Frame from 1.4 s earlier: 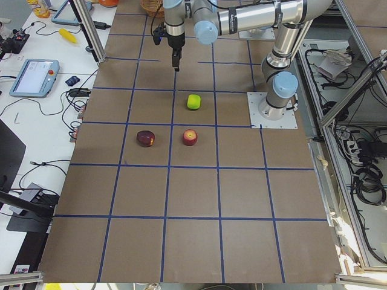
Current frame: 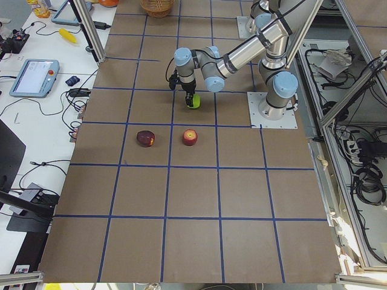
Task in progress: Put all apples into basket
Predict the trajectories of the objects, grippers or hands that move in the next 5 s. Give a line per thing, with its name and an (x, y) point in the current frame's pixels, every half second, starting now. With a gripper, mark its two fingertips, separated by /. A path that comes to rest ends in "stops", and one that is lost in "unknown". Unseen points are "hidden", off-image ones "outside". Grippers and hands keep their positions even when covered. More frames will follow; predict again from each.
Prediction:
green apple: (193, 101) (187, 83) (180, 65) (178, 56) (179, 56) (180, 56) (180, 56) (180, 56) (180, 56) (179, 55) (178, 53)
robot's left gripper: (192, 107)/(194, 96) (182, 93)/(181, 83) (177, 66)/(174, 57) (181, 62)/(177, 52) (178, 61)/(174, 50) (178, 79)/(178, 67) (187, 112)/(190, 98) (187, 136)/(192, 122) (186, 142)/(192, 128) (186, 143)/(191, 130) (184, 137)/(188, 126)
robot's right gripper: outside outside outside outside outside (182, 1)/outside (175, 27)/(175, 20) (176, 48)/(175, 40) (179, 56)/(177, 49) (179, 61)/(178, 53) (176, 61)/(175, 54)

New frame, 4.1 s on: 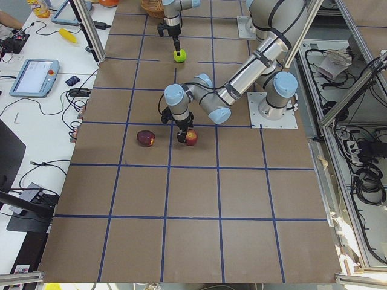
green apple: (180, 56) (179, 54) (177, 51) (175, 46) hidden hidden hidden hidden hidden hidden hidden
red apple: (190, 137) (189, 134) (188, 127) (185, 111) (184, 92) (183, 72) (182, 57) (181, 59) hidden hidden (181, 59)
robot's left gripper: (186, 143)/(191, 129) (186, 142)/(190, 131) (183, 130)/(186, 120) (184, 96)/(184, 87) (182, 69)/(180, 60) (183, 62)/(180, 54) (180, 62)/(177, 50) (169, 76)/(169, 63) (155, 100)/(160, 87) (147, 126)/(154, 113) (140, 139)/(147, 125)
robot's right gripper: (179, 58)/(178, 51) (178, 62)/(177, 54) (175, 59)/(174, 52) (164, 28)/(164, 21) outside outside outside outside outside (161, 12)/(162, 5) (169, 44)/(171, 36)

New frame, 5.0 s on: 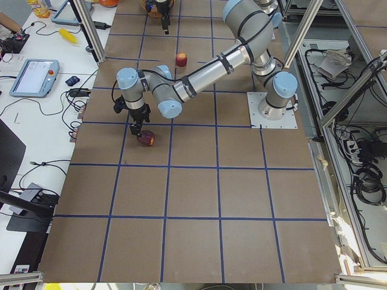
dark purple apple: (146, 138) (147, 133) (147, 128) (148, 122) (157, 99) (167, 74) (175, 55) (177, 57) stops
robot's left gripper: (140, 138)/(147, 125) (143, 144)/(149, 130) (144, 143)/(150, 132) (148, 123)/(152, 112) (159, 93)/(159, 83) (165, 70)/(163, 62) (179, 60)/(176, 53) (181, 61)/(177, 52) (178, 55)/(175, 44) (188, 42)/(187, 30) (194, 38)/(194, 27)
robot's right gripper: (169, 43)/(171, 34) (172, 58)/(174, 50) (176, 63)/(178, 54) (182, 66)/(183, 57) (175, 56)/(177, 49) (157, 20)/(162, 14) (156, 1)/outside (158, 4)/outside (161, 6)/outside (161, 4)/outside outside

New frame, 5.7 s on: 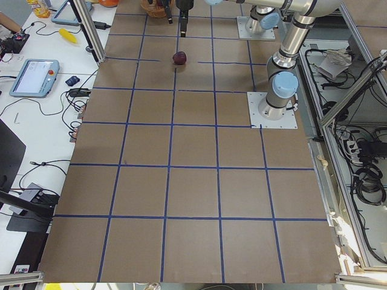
dark purple apple: (180, 58) (180, 58) (180, 58) (180, 58) (175, 45) (169, 26) (163, 7) (158, 2) (157, 3) stops
robot's right gripper: (171, 25)/(170, 18) (179, 48)/(176, 40) (181, 58)/(178, 50) (181, 62)/(178, 54) (179, 64)/(177, 58) (163, 38)/(165, 32) (153, 5)/outside (153, 6)/outside (155, 9)/(156, 2) (155, 8)/(157, 0) outside

